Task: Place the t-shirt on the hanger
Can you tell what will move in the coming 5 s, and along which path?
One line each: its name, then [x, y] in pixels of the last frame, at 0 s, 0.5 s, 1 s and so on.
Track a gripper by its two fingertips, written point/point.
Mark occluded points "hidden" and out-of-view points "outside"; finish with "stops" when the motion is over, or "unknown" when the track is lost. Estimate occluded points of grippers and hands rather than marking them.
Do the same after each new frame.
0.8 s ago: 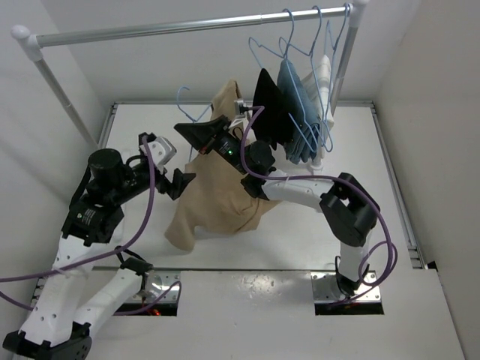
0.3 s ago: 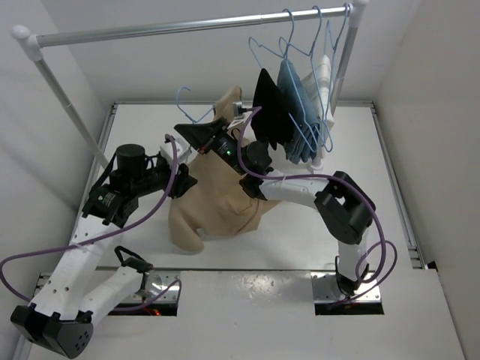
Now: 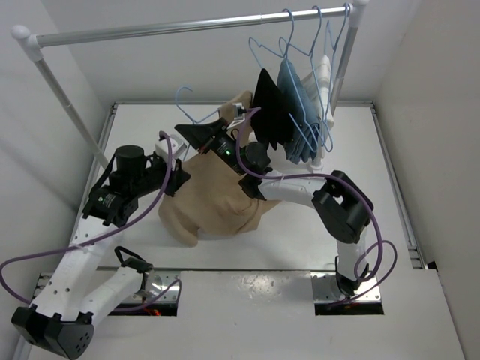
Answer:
tan t-shirt: [217, 187] [212, 187] [209, 185] [204, 175] [172, 152] [150, 138] [153, 143] [153, 143] [154, 142] [157, 144] [158, 145]
light blue wire hanger: [203, 129] [196, 127] [188, 125] [173, 114] [131, 86] [107, 67] [118, 72] [118, 75] stops
robot's left gripper: [189, 174]/[190, 175] [177, 171]/[178, 172] [167, 168]/[169, 168] [158, 163]/[159, 164] [111, 141]/[113, 141] [103, 125]/[105, 126] [114, 129]/[115, 129] [100, 142]/[137, 145] [125, 191]/[154, 209] [163, 212]/[168, 239] [170, 214]/[174, 241]
robot's right gripper: [177, 126]/[177, 125] [167, 135]/[176, 135] [165, 142]/[180, 138] [180, 135]/[201, 124] [193, 141]/[216, 126] [193, 142]/[215, 128] [196, 148]/[218, 133] [200, 153]/[222, 138] [211, 184]/[232, 171] [237, 201]/[260, 194] [264, 202]/[288, 206]

